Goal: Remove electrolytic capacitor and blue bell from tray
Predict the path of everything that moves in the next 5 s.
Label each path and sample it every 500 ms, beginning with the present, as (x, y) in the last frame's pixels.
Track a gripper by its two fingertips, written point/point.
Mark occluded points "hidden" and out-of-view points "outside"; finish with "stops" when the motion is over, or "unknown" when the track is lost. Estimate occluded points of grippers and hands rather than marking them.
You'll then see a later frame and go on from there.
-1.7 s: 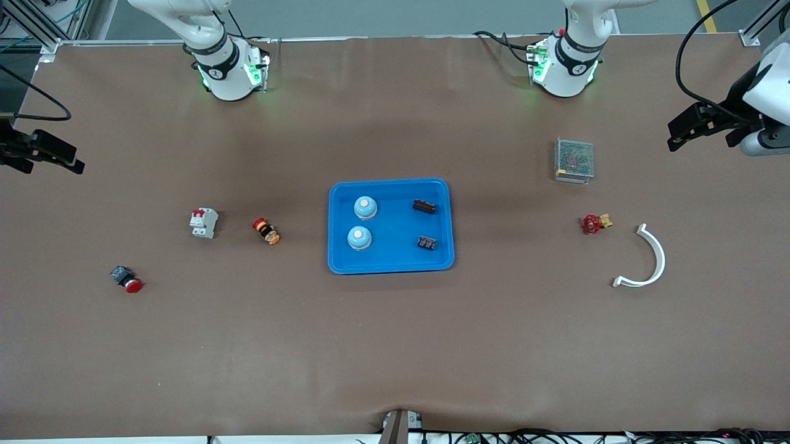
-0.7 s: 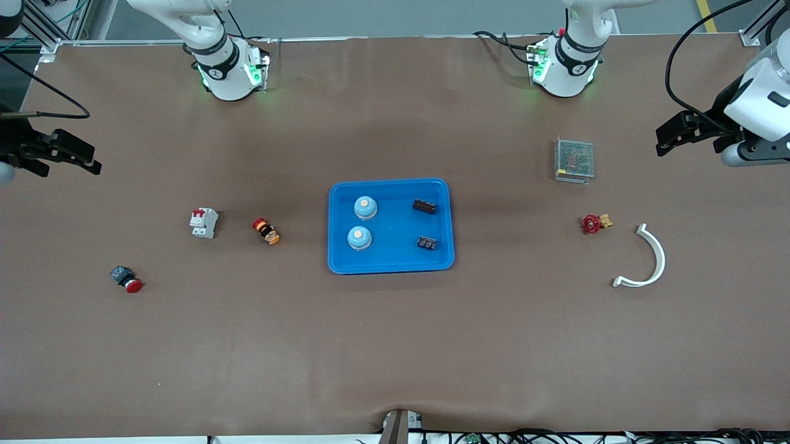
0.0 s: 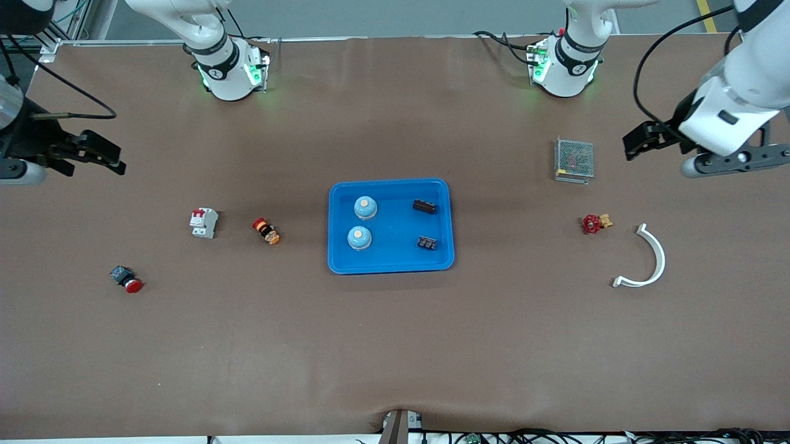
robot's left gripper: (627, 157)/(677, 150) (576, 169)/(620, 156) (533, 184)/(568, 166) (485, 193)/(514, 169) (444, 204)/(462, 179) (431, 212)/(441, 188) (427, 214)/(433, 194) (424, 213)/(429, 196) (423, 213)/(427, 201) (424, 217)/(426, 208) (428, 224)/(430, 214)
robot's right gripper: (78, 172)/(125, 171) (154, 164)/(199, 167) (216, 176)/(258, 179) (274, 191)/(313, 195) (312, 201)/(348, 206) (331, 213)/(365, 217) (342, 222)/(374, 225) (341, 231)/(373, 234) (342, 238)/(374, 241) stops

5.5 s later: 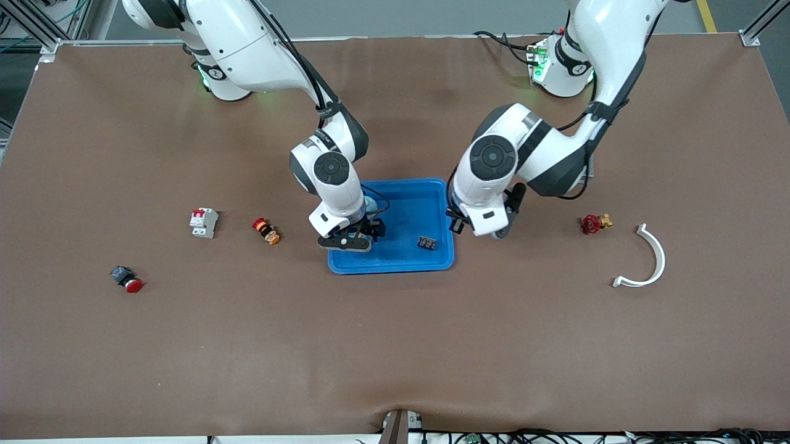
light blue bell: (359, 238) (359, 238) (359, 238) (353, 240) (312, 246) (251, 254) (191, 261) (140, 252) (146, 250) (155, 250) (159, 253)
dark brown cylindrical capacitor: (458, 216) (493, 213) (528, 211) (552, 209) (560, 209) (562, 211) (564, 212) (564, 212) hidden hidden (564, 212)
robot's left gripper: (460, 220)/(464, 210) (499, 222)/(504, 213) (527, 215)/(533, 206) (552, 213)/(558, 205) (561, 217)/(567, 208) (564, 218)/(569, 209) (564, 235)/(580, 209) (541, 249)/(559, 219) (484, 246)/(500, 214) (455, 253)/(467, 220) (433, 253)/(440, 222)
robot's right gripper: (344, 237)/(375, 239) (346, 237)/(375, 238) (350, 238)/(372, 239) (346, 238)/(369, 240) (306, 246)/(331, 244) (247, 259)/(274, 252) (176, 267)/(202, 254) (125, 258)/(147, 243) (139, 256)/(160, 241) (144, 256)/(166, 242) (147, 259)/(168, 245)

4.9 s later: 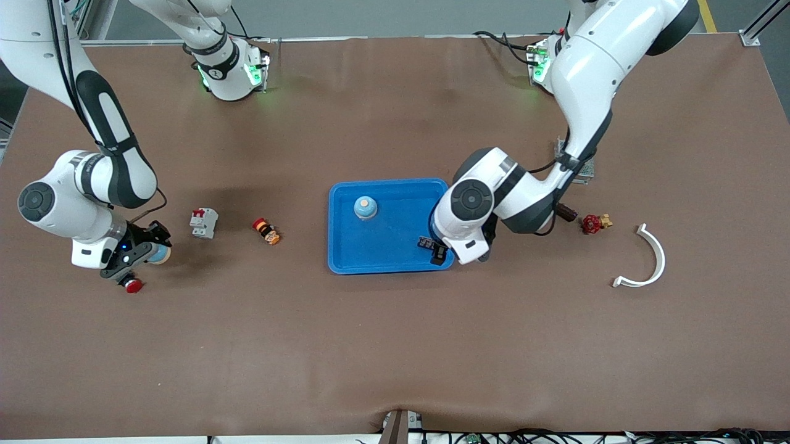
black capacitor with grey markings: (427, 243) (427, 243) (427, 243) (427, 243) hidden hidden hidden (571, 247) (593, 245) (602, 248) (602, 254)
robot's left gripper: (435, 254)/(443, 222) (424, 246)/(429, 221) (422, 247)/(426, 226) (425, 248)/(428, 231) (424, 247)/(426, 236) (431, 252)/(434, 240) (486, 251)/(491, 239) (551, 251)/(558, 240) (593, 248)/(601, 239) (606, 253)/(615, 245) (602, 258)/(611, 250)
robot's right gripper: (146, 259)/(167, 245) (152, 261)/(172, 247) (153, 264)/(174, 250) (155, 265)/(175, 251) (153, 266)/(178, 251) (155, 267)/(184, 249) (178, 250)/(211, 240) (224, 234)/(258, 236) (278, 216)/(311, 223) (322, 202)/(353, 211) (334, 204)/(364, 212)

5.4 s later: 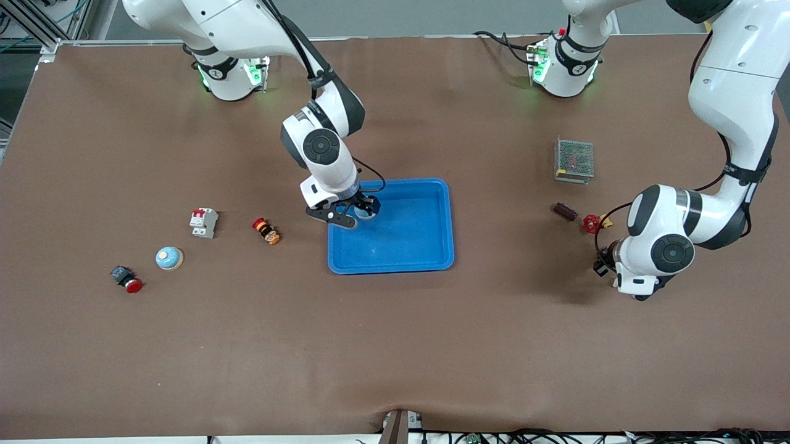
light blue bell: (365, 207) (365, 207) (365, 207) (365, 207) (365, 207) (365, 207) (365, 207) (362, 207) (330, 213) (280, 230) (242, 247)
robot's left gripper: (602, 259)/(611, 251) (602, 275)/(627, 252) (611, 285)/(639, 263) (627, 281)/(662, 261) (628, 275)/(669, 257) (630, 248)/(674, 232) (658, 209)/(706, 199) (658, 191)/(707, 181) (644, 178)/(694, 170) (645, 178)/(694, 170) (654, 173)/(706, 166)
robot's right gripper: (341, 204)/(370, 212) (344, 204)/(374, 212) (348, 206)/(377, 214) (353, 202)/(382, 208) (353, 201)/(382, 208) (353, 202)/(382, 208) (357, 204)/(378, 208) (354, 203)/(375, 208) (323, 202)/(346, 206) (265, 224)/(290, 222) (222, 247)/(246, 240)

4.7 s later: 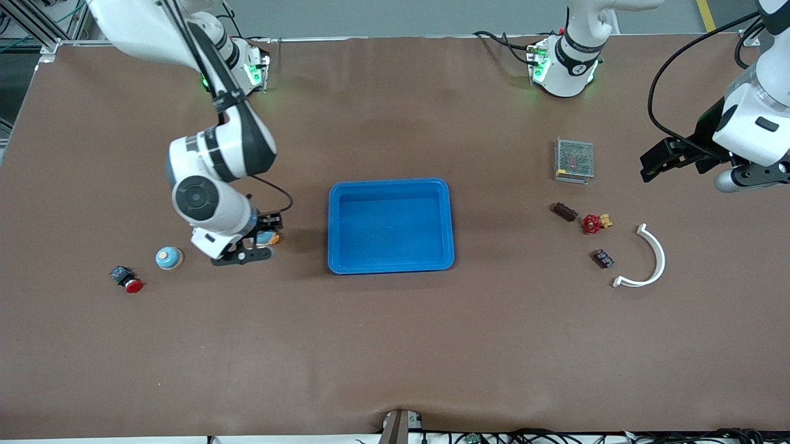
light blue bell: (263, 237) (237, 250) (229, 258) stops
robot's left gripper: (645, 178)/(695, 170) (659, 171)/(711, 165) (657, 171)/(709, 165) (655, 171)/(706, 165) (654, 171)/(705, 165) (653, 171)/(704, 166) (645, 170)/(697, 165) (639, 161)/(691, 157) (650, 163)/(702, 157) (658, 164)/(710, 158) (658, 166)/(709, 160)
robot's right gripper: (250, 231)/(274, 228) (221, 250)/(244, 243) (217, 260)/(239, 252) (219, 263)/(240, 255) (213, 263)/(244, 252) (203, 240)/(237, 231) (173, 197)/(213, 191) (93, 170)/(138, 169) (55, 162)/(102, 164) (21, 159)/(73, 161) (13, 156)/(67, 158)

